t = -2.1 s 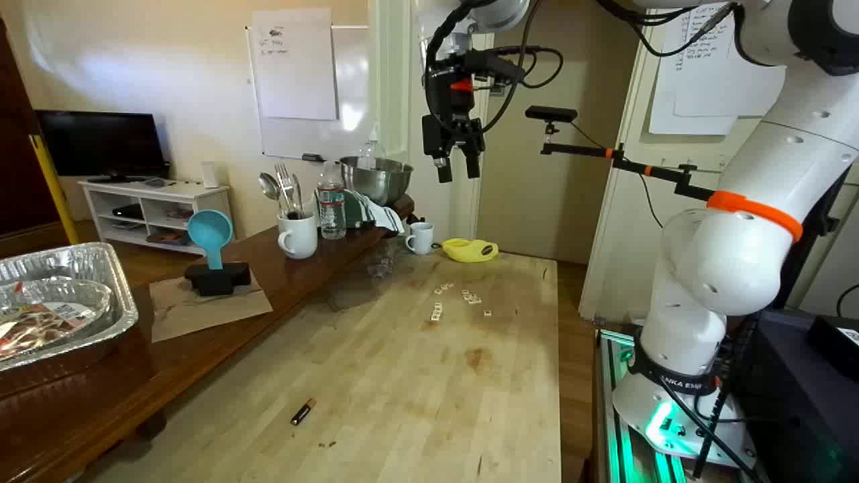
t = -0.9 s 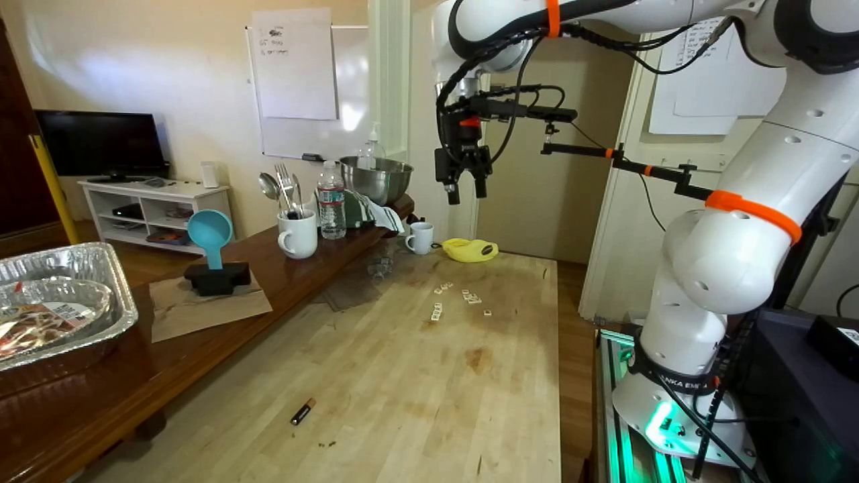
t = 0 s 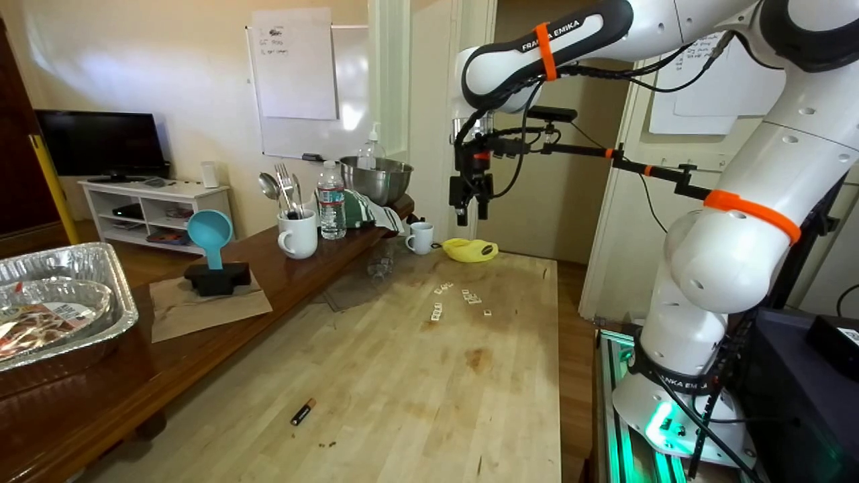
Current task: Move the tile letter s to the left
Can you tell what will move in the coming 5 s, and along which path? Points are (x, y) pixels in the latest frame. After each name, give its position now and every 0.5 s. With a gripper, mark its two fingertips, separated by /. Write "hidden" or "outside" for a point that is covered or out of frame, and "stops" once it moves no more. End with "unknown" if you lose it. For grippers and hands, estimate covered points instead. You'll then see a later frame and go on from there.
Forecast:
gripper: (483, 220)/(465, 226) (481, 222)/(464, 230) (478, 240)/(467, 250) (483, 253)/(483, 264) (483, 257)/(483, 268) (483, 262)/(482, 274) (480, 275)/(479, 282) (474, 284)/(474, 284) (469, 287)/(469, 287) (467, 293)/(467, 293) (463, 295)/(463, 295)

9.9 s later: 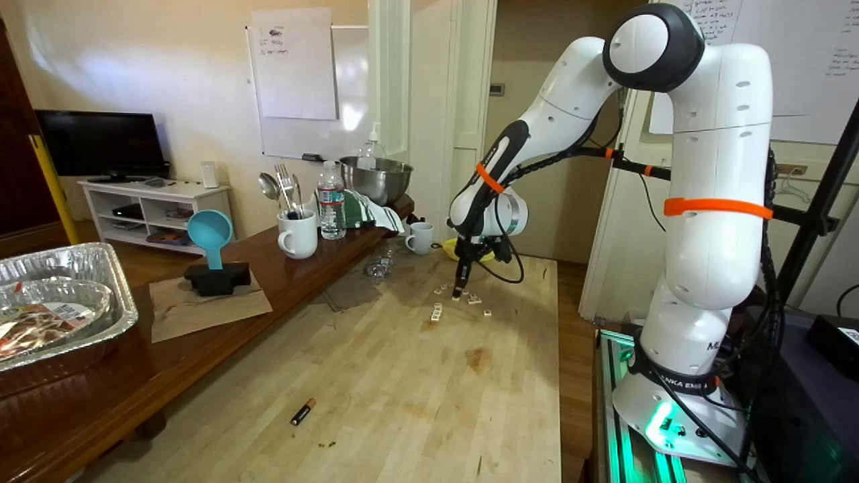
letter S tile: (455, 298) (452, 298) (450, 298) (447, 299) (444, 300) (442, 301) stops
gripper: (456, 295)/(456, 296) (454, 295)/(454, 295) (452, 296)/(452, 296) (449, 297)/(449, 297) (445, 298)/(445, 298) (442, 300)/(442, 300) stops

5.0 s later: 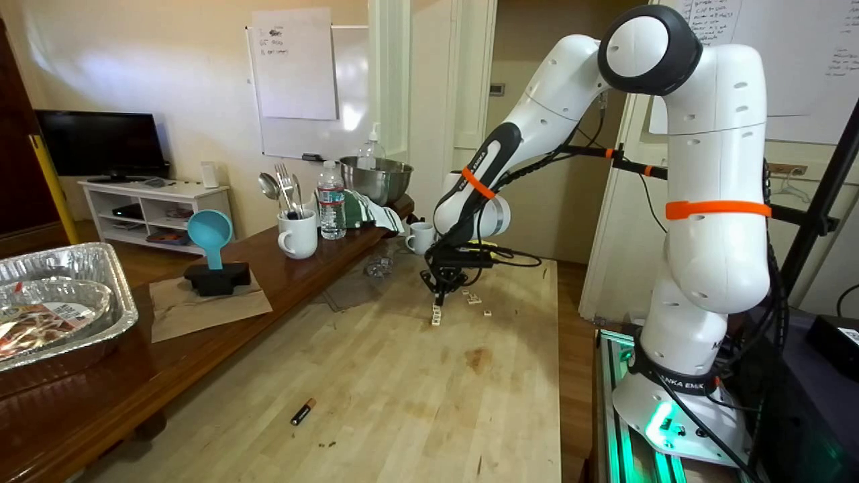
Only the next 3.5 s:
gripper: (439, 304)/(439, 304) (438, 304)/(438, 304) (434, 302)/(434, 302) (429, 300)/(429, 300) (441, 298)/(430, 301) (451, 290)/(440, 301) (453, 287)/(449, 301) (449, 280)/(448, 295)

